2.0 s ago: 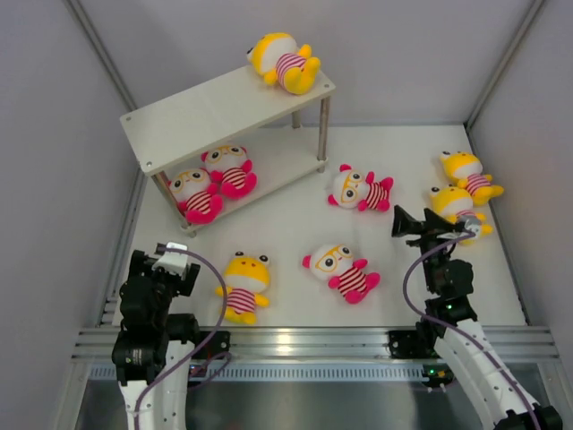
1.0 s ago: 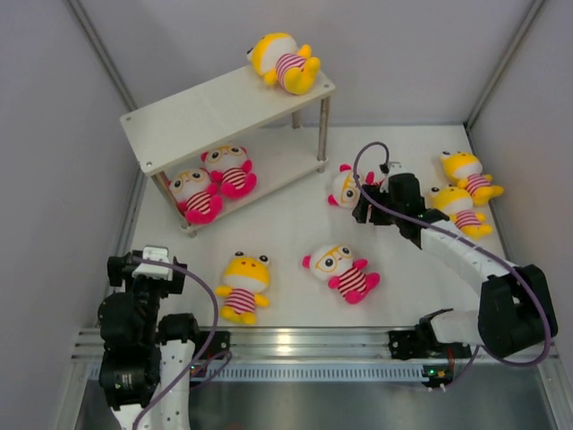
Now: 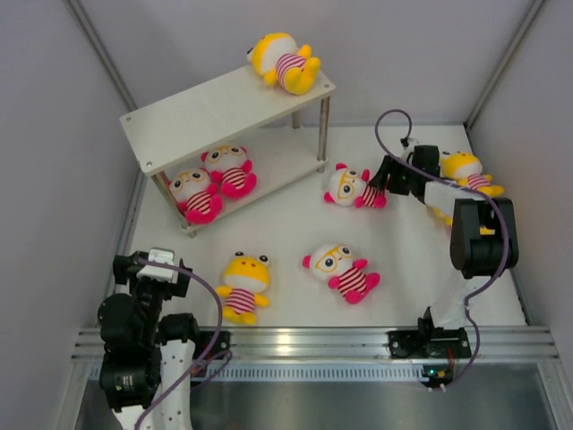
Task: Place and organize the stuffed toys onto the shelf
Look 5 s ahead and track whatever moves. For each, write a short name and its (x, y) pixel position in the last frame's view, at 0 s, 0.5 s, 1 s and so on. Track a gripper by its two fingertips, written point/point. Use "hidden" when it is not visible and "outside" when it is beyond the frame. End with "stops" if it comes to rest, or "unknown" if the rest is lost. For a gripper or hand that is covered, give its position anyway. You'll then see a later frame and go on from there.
pink plush with glasses: (355, 187) (344, 200) (309, 160) (284, 140) (269, 154) (262, 157) stops
pink plush with glasses: (341, 271) (341, 271) (341, 271) (341, 271) (341, 271) (341, 271) (341, 271) (341, 271) (341, 271) (336, 260) (342, 221)
robot's right gripper: (371, 184)/(385, 187) (366, 195)/(366, 196) (333, 165)/(333, 165) (299, 149)/(299, 150) (285, 166)/(286, 167) (279, 167)/(280, 170) (289, 150)/(312, 168) (348, 246)/(378, 254) (360, 280)/(386, 290) (360, 273)/(361, 273) (363, 217)/(363, 218)

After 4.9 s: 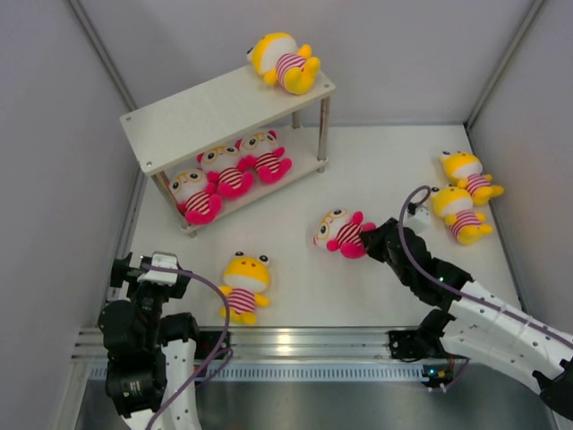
pink plush with glasses: (344, 233) (333, 169) (314, 132) (299, 128) (296, 130) (293, 138) stops
yellow frog plush: (244, 287) (244, 287) (244, 287) (244, 287) (244, 287) (244, 287) (244, 287) (244, 287) (245, 285) (248, 280) (241, 252)
robot's left gripper: (132, 253)/(174, 260) (132, 252)/(173, 260) (131, 252)/(172, 260) (132, 252)/(173, 260) (134, 252)/(174, 260) (134, 252)/(174, 260) (134, 252)/(174, 260) (131, 252)/(172, 260) (137, 251)/(175, 262) (160, 247)/(194, 264) (190, 215)/(215, 246)
robot's right gripper: (363, 232)/(363, 233) (354, 174)/(355, 174) (331, 141)/(332, 141) (310, 132)/(311, 132) (307, 132)/(308, 133) (305, 147)/(306, 148) (307, 152)/(319, 155) (298, 157)/(325, 155) (254, 284)/(265, 260) (262, 280)/(263, 279) (250, 230)/(251, 228)

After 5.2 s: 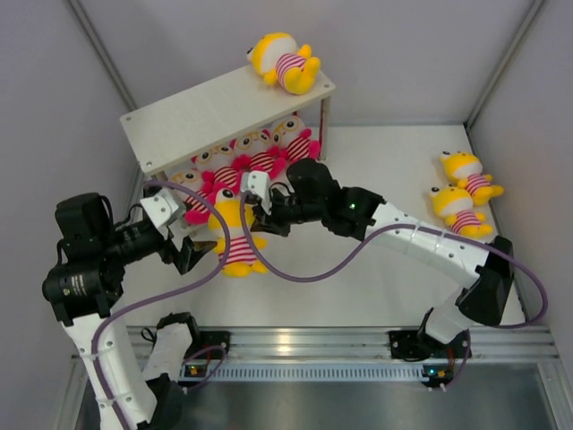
yellow frog plush: (235, 234) (206, 208) (193, 153) (161, 114) stops
robot's left gripper: (193, 206)/(216, 241) (194, 204)/(195, 205) (173, 148)/(175, 149) (148, 118)/(150, 118) (133, 119)/(156, 120) (111, 116)/(147, 117) (124, 110)/(148, 112) (129, 104)/(159, 109) (106, 106)/(148, 109) (111, 130)/(154, 138) (114, 144)/(159, 154)
robot's right gripper: (250, 226)/(250, 224) (226, 205)/(226, 203) (230, 174)/(246, 137) (247, 186)/(264, 153) (257, 186)/(278, 154) (276, 171)/(302, 147) (292, 168)/(320, 148) (305, 160)/(335, 145) (444, 160)/(472, 180) (496, 217)/(508, 248) (473, 221)/(476, 229)

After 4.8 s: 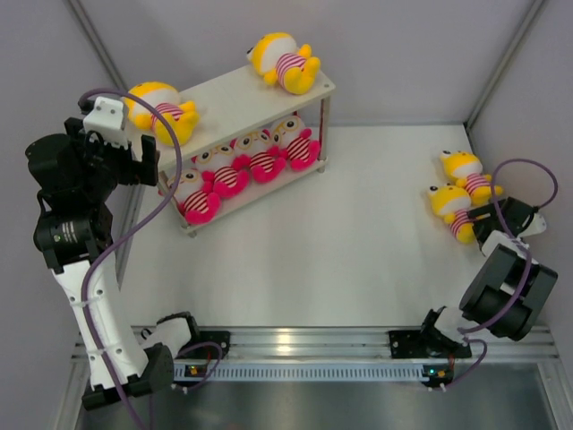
yellow frog plush: (457, 211) (430, 190) (381, 140) (287, 82) (261, 71) (247, 78) (244, 85) stops
robot's left gripper: (113, 142)/(157, 152) (120, 158)/(163, 168) (105, 177)/(151, 184) (106, 181)/(151, 189) (108, 182)/(153, 190) (105, 186)/(151, 194) (104, 186)/(150, 195) (121, 178)/(164, 192) (132, 113)/(173, 125) (155, 113)/(178, 120) (159, 129)/(165, 131)
robot's right gripper: (473, 216)/(483, 241) (463, 215)/(464, 216) (408, 141)/(409, 142) (297, 81)/(298, 82) (279, 81)/(280, 82) (272, 87)/(277, 99) (274, 76)/(285, 102) (334, 86)/(355, 103) (458, 141)/(482, 162) (483, 175)/(503, 199) (474, 188)/(492, 210)

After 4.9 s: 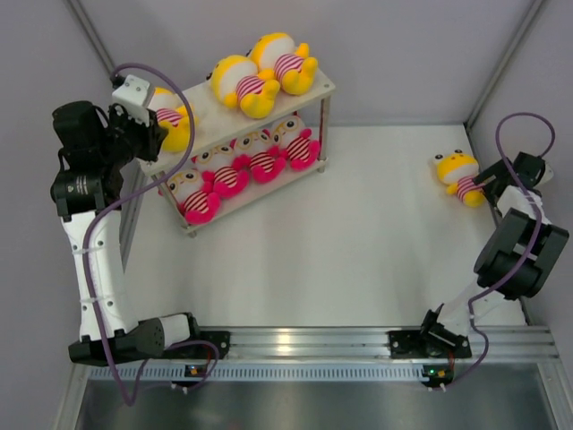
yellow frog plush: (463, 177) (458, 172) (456, 173) (401, 84) (306, 45) (214, 58) (206, 51) (193, 73) (192, 84) (191, 92) (197, 99)
robot's left gripper: (160, 127)/(166, 130) (151, 126)/(172, 135) (147, 132)/(178, 146) (144, 132)/(178, 147) (143, 131)/(178, 148) (143, 132)/(178, 150) (145, 125)/(179, 143) (162, 122)/(171, 127) (160, 129)/(161, 130) (151, 133)/(152, 134) (150, 134)/(151, 134)
robot's right gripper: (479, 184)/(497, 207) (466, 186)/(476, 199) (466, 191)/(466, 192) (448, 116)/(449, 118) (289, 57)/(290, 58) (232, 90)/(233, 91) (227, 77)/(228, 78) (213, 105)/(214, 106) (211, 114)/(212, 115) (208, 121)/(216, 129) (206, 121)/(220, 133)

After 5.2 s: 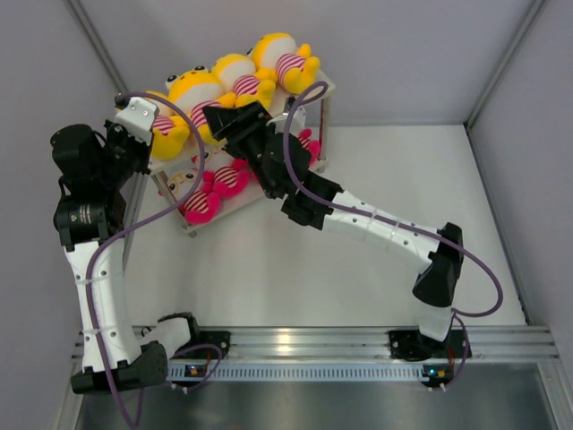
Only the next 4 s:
robot's left gripper: (151, 134)/(151, 134) (152, 136)/(153, 136) (152, 136)/(153, 136) (152, 136)/(153, 136) (152, 136)/(153, 136) (144, 133)/(159, 139) (116, 121)/(162, 139) (60, 200)/(110, 196) (103, 266)/(142, 265)
robot's right gripper: (205, 109)/(220, 121) (212, 125)/(225, 135) (223, 134)/(226, 137) (213, 133)/(215, 135) (211, 127)/(215, 131) (220, 132)/(232, 139) (297, 108)/(328, 104) (416, 159)/(445, 176) (420, 168)/(449, 185)

